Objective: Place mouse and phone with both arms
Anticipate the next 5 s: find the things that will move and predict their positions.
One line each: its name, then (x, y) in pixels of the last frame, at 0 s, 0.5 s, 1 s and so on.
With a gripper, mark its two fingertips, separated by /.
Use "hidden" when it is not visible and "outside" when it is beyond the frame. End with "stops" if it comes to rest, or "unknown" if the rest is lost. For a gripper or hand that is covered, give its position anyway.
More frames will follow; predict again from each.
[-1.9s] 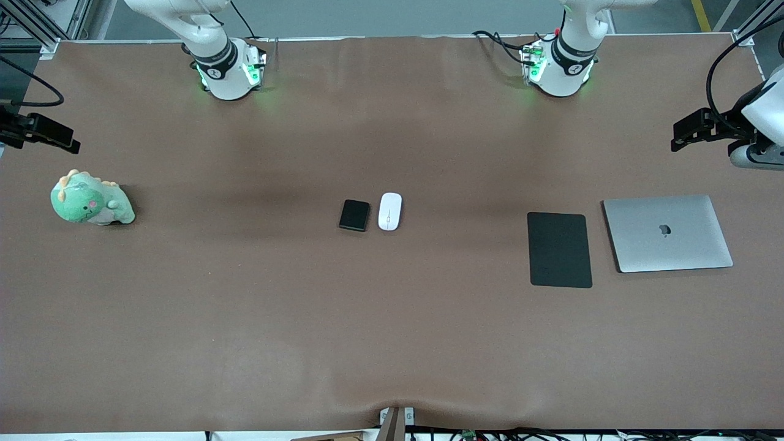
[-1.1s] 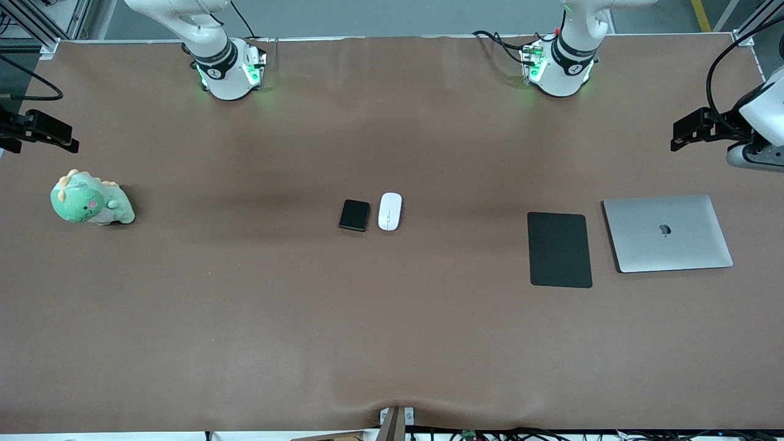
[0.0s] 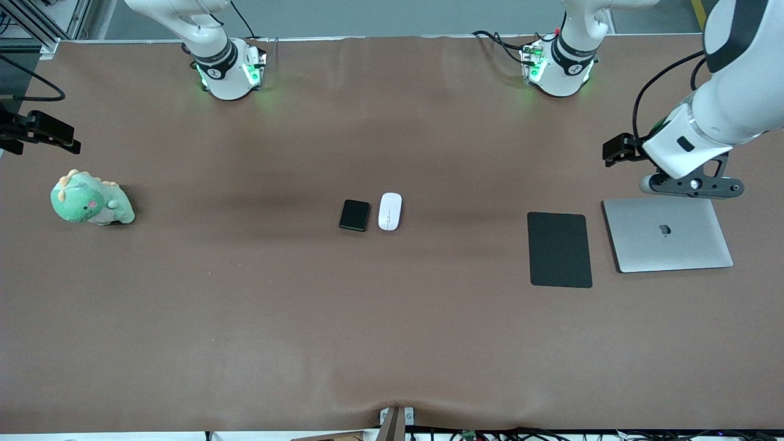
robot's left gripper: (608, 163)/(657, 166) (571, 168)/(619, 169) (519, 173)/(564, 172) (470, 174)/(512, 171) (442, 176)/(481, 172) (421, 178)/(459, 173) (404, 179)/(441, 175) (391, 185)/(427, 184) (383, 196)/(418, 197) (376, 209)/(409, 210) (375, 219)/(407, 220)
robot's right gripper: (24, 150)/(77, 149) (29, 151)/(82, 149) (31, 151)/(84, 150) (31, 152)/(85, 150) (45, 159)/(96, 156) (48, 161)/(98, 158) (48, 162)/(98, 159) (49, 164)/(99, 160) (51, 164)/(101, 161) (54, 164)/(103, 161) (62, 170)/(111, 166)

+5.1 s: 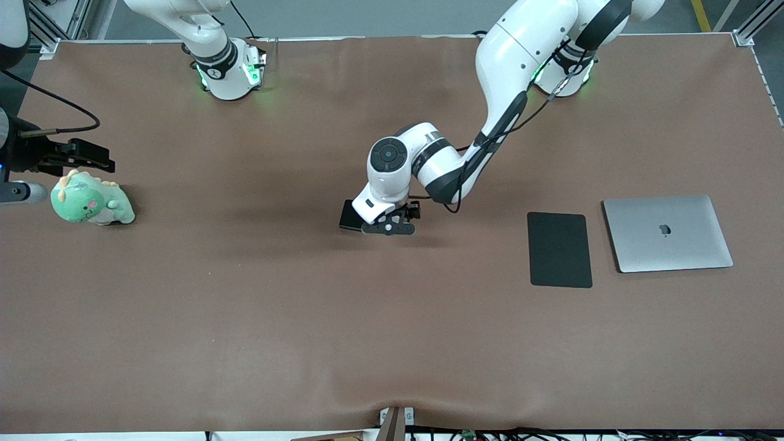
white computer mouse: hidden (390, 211) (390, 211) hidden hidden hidden hidden hidden (550, 240) (575, 244) (567, 247)
robot's left gripper: (375, 219)/(407, 220) (371, 212)/(402, 214) (375, 213)/(405, 215) (377, 213)/(406, 215) (382, 215)/(401, 215) (387, 221)/(408, 219) (421, 232)/(443, 228) (495, 254)/(519, 250) (545, 252)/(570, 251) (568, 251)/(592, 253) (547, 253)/(568, 256)
robot's right gripper: (64, 171)/(112, 167) (72, 178)/(118, 175) (98, 176)/(142, 171) (128, 171)/(170, 170) (152, 176)/(193, 178) (184, 181)/(224, 185) (217, 185)/(255, 191) (275, 196)/(310, 202) (308, 209)/(341, 214) (326, 210)/(357, 215) (336, 208)/(366, 213)

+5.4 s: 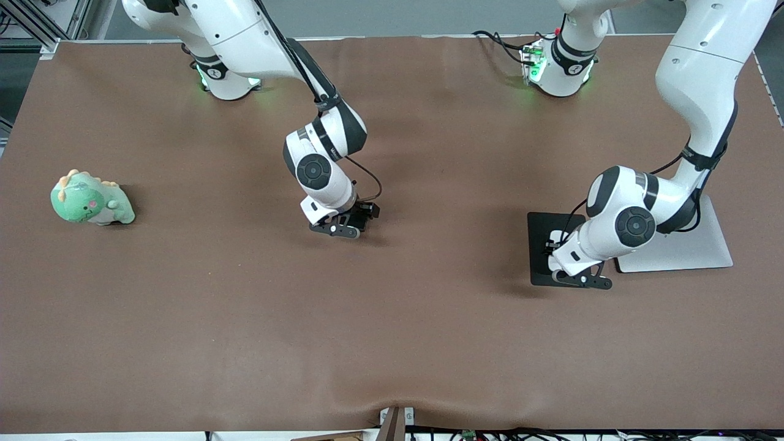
small black phone: (354, 216) (354, 216) (353, 218) (329, 220) (287, 217) (245, 209) (218, 207) (199, 206) (193, 207) stops
robot's left gripper: (549, 254)/(570, 257) (549, 255)/(570, 258) (544, 255)/(576, 258) (558, 256)/(593, 259) (578, 253)/(617, 253) (599, 240)/(642, 236) (625, 220)/(670, 216) (666, 173)/(717, 171) (684, 138)/(739, 140) (682, 127)/(738, 131) (695, 126)/(750, 129)
robot's right gripper: (342, 210)/(371, 215) (345, 212)/(369, 215) (341, 214)/(366, 217) (316, 214)/(341, 219) (276, 209)/(301, 214) (233, 203)/(258, 207) (206, 200)/(230, 204) (181, 203)/(205, 205) (175, 203)/(199, 204) (173, 201)/(201, 202) (154, 189)/(186, 189)

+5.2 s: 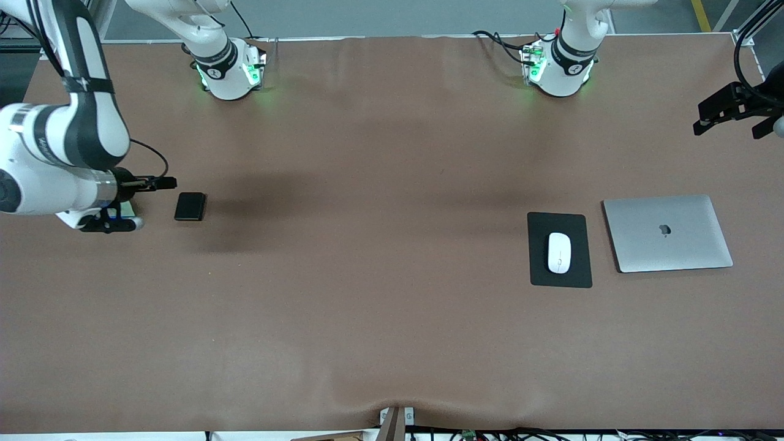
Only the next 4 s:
robot's left gripper: (697, 131)/(752, 134) (685, 143)/(739, 145) (684, 146)/(737, 147) stops
robot's right gripper: (139, 183)/(173, 182) (99, 174)/(137, 165) (53, 167)/(92, 146) (47, 118)/(94, 115) (49, 97)/(96, 99) (27, 96)/(75, 98) (10, 91)/(61, 93) (10, 92)/(63, 95) unknown

